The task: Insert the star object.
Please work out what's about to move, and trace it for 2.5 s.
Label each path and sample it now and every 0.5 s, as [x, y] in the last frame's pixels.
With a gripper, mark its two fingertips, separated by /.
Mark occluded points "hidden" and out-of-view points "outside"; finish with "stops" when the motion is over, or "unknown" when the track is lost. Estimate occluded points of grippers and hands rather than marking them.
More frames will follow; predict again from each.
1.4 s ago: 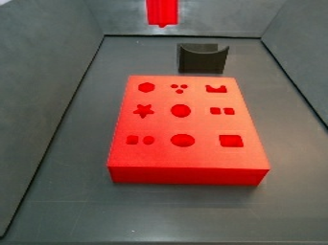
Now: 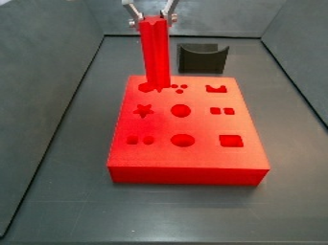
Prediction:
red star peg: [156, 55] [148, 70] [140, 85] [143, 88] [143, 96] [141, 108]
robot gripper: [140, 28]/[168, 25] [133, 44]/[159, 42] [127, 61]/[151, 59] [132, 64]/[155, 62] [131, 73]/[155, 72] [130, 92]/[154, 91]

